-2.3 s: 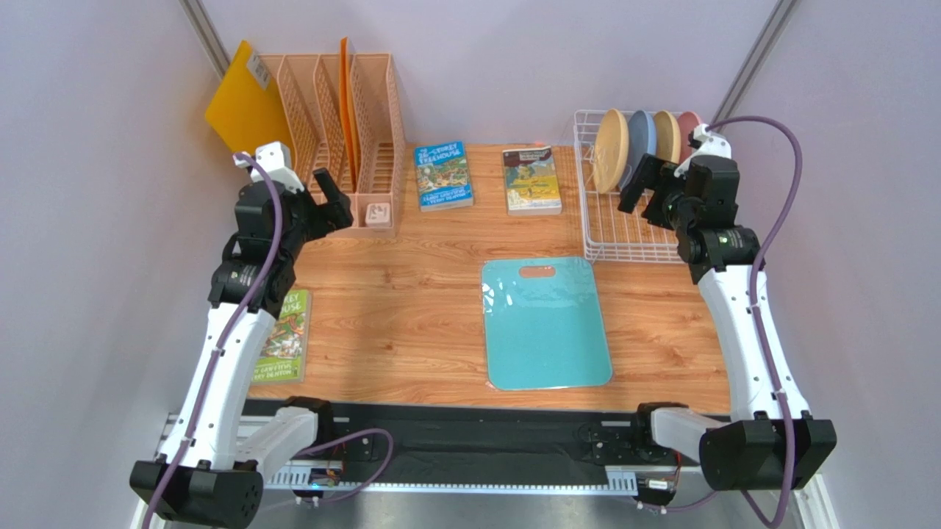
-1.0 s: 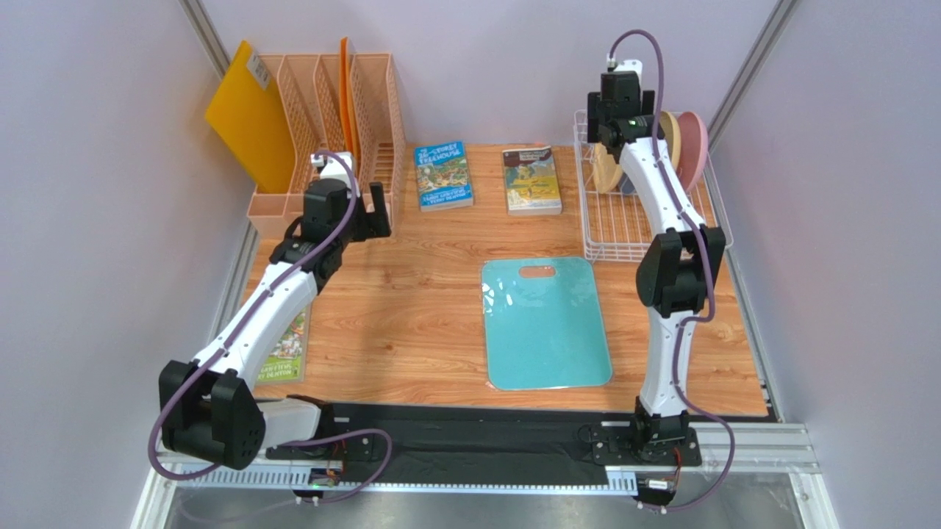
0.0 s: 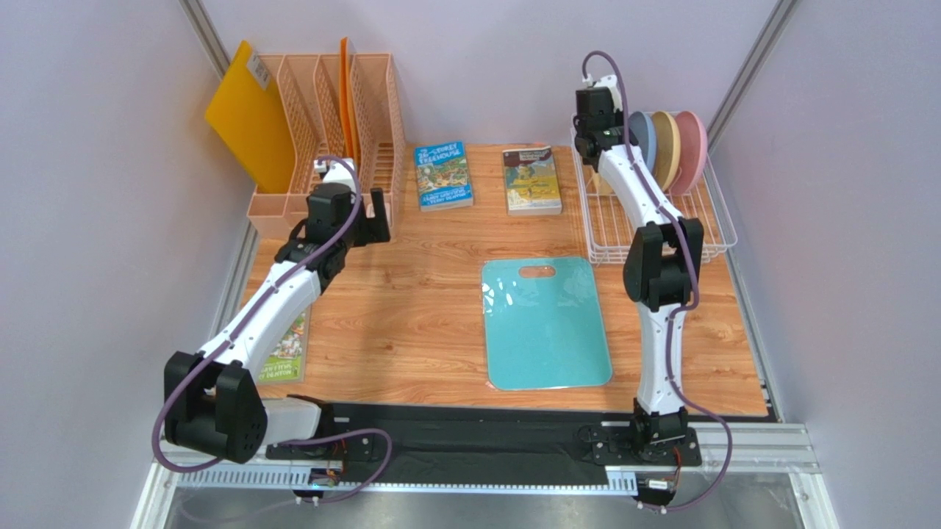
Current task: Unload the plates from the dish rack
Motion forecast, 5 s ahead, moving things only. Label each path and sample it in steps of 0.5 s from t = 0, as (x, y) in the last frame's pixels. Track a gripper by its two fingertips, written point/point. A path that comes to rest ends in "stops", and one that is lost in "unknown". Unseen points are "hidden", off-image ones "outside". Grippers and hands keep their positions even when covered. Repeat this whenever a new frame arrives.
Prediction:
yellow plate: (610, 151) (611, 130) (598, 126) (548, 177) (494, 237) (469, 246) (440, 271) (422, 282) (412, 278) stops
robot's left gripper: (343, 225)/(384, 221) (339, 225)/(381, 221) (346, 223)/(386, 220) (391, 231)/(421, 228) (431, 247)/(454, 247) (444, 248)/(444, 248) (407, 294)/(407, 294) (382, 300)/(391, 298) (368, 319)/(381, 315) (366, 285)/(385, 281) (375, 280)/(394, 278)
robot's right gripper: (629, 144)/(629, 144) (627, 122)/(628, 122) (640, 104)/(640, 104) (590, 188)/(591, 188) (533, 233)/(534, 233) (525, 242)/(529, 243) (536, 241)/(556, 243) (570, 226)/(601, 230) (601, 190)/(633, 195) (631, 138)/(659, 141) (640, 138)/(656, 137)

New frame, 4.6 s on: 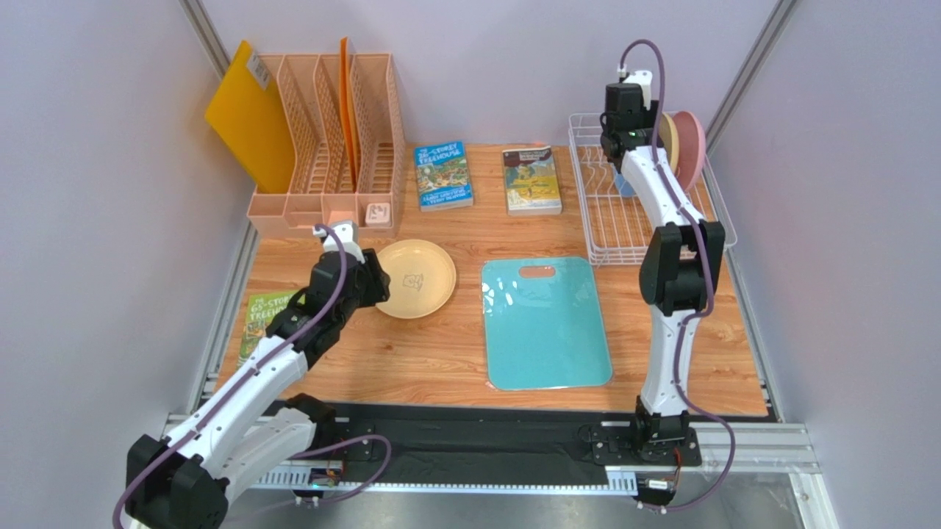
blue plate: (634, 153) (634, 153) (634, 153) (634, 153) (637, 143) (608, 132) (550, 189) (495, 255) (475, 263) (450, 272) (416, 271)
robot's left gripper: (368, 279)/(388, 276) (375, 280)/(395, 278) (375, 277)/(395, 275) (376, 277)/(396, 276) (367, 278)/(406, 276) (371, 273)/(410, 271) (399, 262)/(433, 264) (414, 262)/(443, 264) (430, 259)/(436, 259) (408, 268)/(408, 268) (373, 271)/(373, 271)
robot's right gripper: (630, 138)/(654, 139) (644, 138)/(656, 137) (652, 139)/(657, 138) (657, 142)/(657, 142) (654, 136)/(655, 136) (662, 121)/(662, 121) (577, 187)/(578, 187) (539, 245)/(539, 245) (520, 255)/(520, 255) (517, 248)/(552, 249) (550, 241)/(587, 244)

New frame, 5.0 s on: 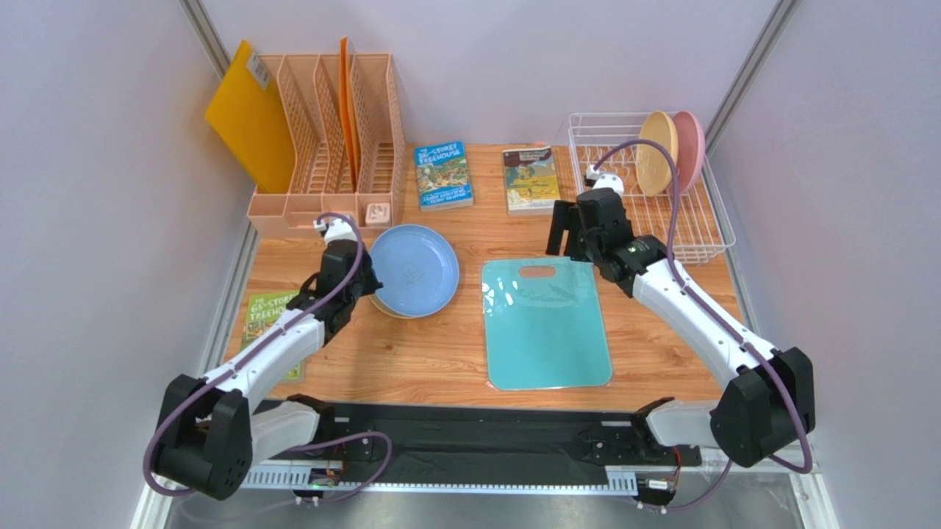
yellow plate: (657, 153) (657, 153) hidden hidden hidden (673, 115) (612, 150) (537, 217) (506, 244) (485, 259) (438, 260)
robot's left gripper: (371, 271)/(371, 271) (359, 281)/(382, 275) (368, 257)/(405, 254) (396, 260)/(430, 264) (397, 261)/(431, 264) (407, 246)/(440, 250) (426, 232)/(457, 238) (449, 238)/(476, 244) (455, 243)/(470, 245) (445, 250)/(445, 250) (393, 261)/(393, 261)
robot's right gripper: (552, 240)/(589, 244) (605, 190)/(647, 198) (639, 146)/(678, 147) (664, 138)/(682, 136) (676, 139)/(676, 139) (692, 117)/(692, 117) (659, 137)/(659, 137) (579, 224)/(580, 224) (543, 246)/(544, 246) (533, 238)/(558, 244) (556, 213)/(589, 219)

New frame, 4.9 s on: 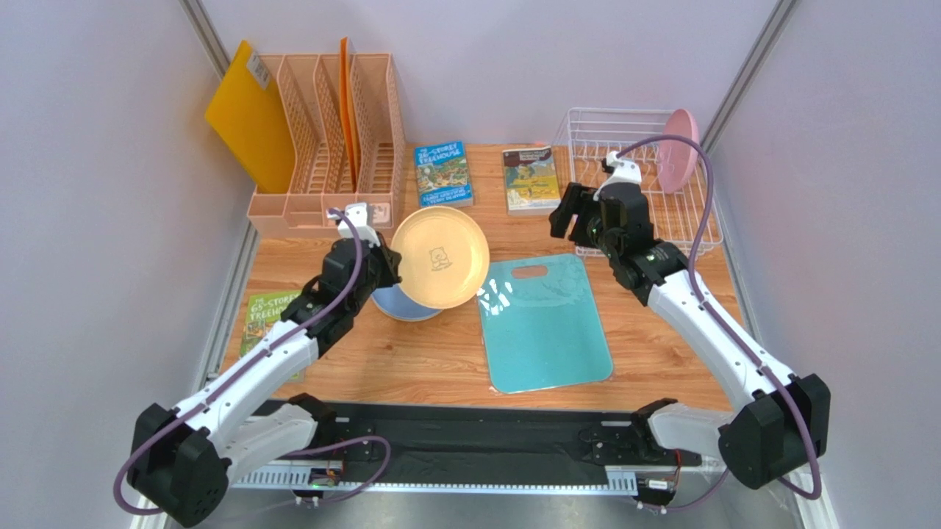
yellow plate: (440, 257) (424, 283) (407, 275) stops
pink plate: (678, 150) (678, 150) (678, 150) (678, 150) (678, 150) (678, 150) (678, 144) (687, 120) (596, 181) (508, 237) (474, 260)
robot's left gripper: (398, 255)/(398, 255) (383, 284)/(383, 284) (363, 277)/(363, 277) (351, 290)/(379, 281) (391, 243)/(427, 241) (445, 245)/(474, 250) (449, 245)/(477, 250) (446, 243)/(475, 248) (437, 231)/(467, 237) (420, 247)/(451, 253) (420, 249)/(430, 251)
robot's right gripper: (552, 217)/(584, 222) (599, 175)/(636, 184) (596, 184)/(632, 193) (623, 175)/(661, 185) (686, 136)/(720, 143) (689, 139)/(700, 139) (695, 139)/(696, 139) (707, 117)/(708, 117) (652, 160)/(652, 160) (559, 228)/(560, 228) (514, 250)/(515, 250)

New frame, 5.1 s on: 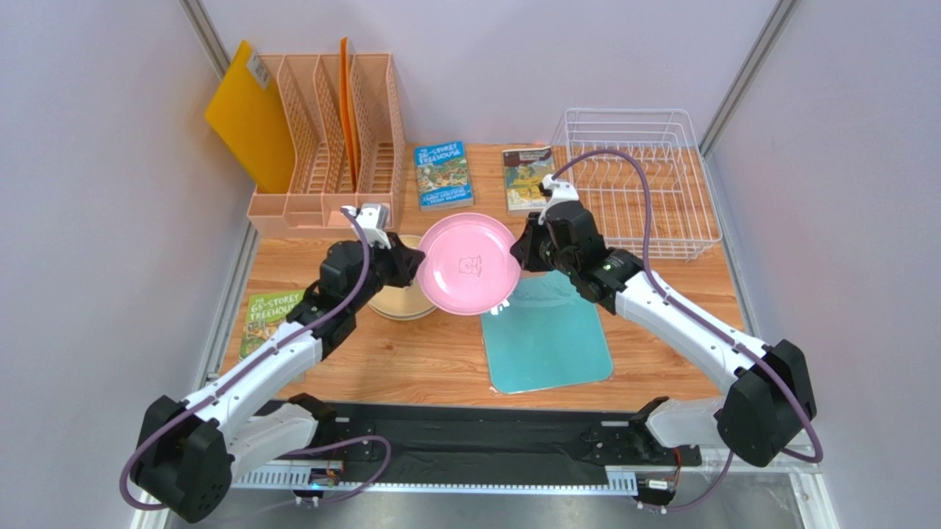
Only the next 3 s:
pink plate: (469, 263) (463, 260) (436, 272) (408, 267) stops
robot's left gripper: (419, 252)/(424, 253) (419, 255)/(419, 255) (390, 264)/(390, 264) (361, 263)/(361, 263) (365, 268)/(370, 267) (356, 274)/(385, 268) (345, 250)/(387, 245)
robot's right gripper: (513, 251)/(513, 251) (507, 250)/(508, 250) (511, 245)/(533, 245) (523, 246)/(546, 246) (530, 245)/(553, 245) (548, 244)/(577, 245) (574, 230)/(620, 233)

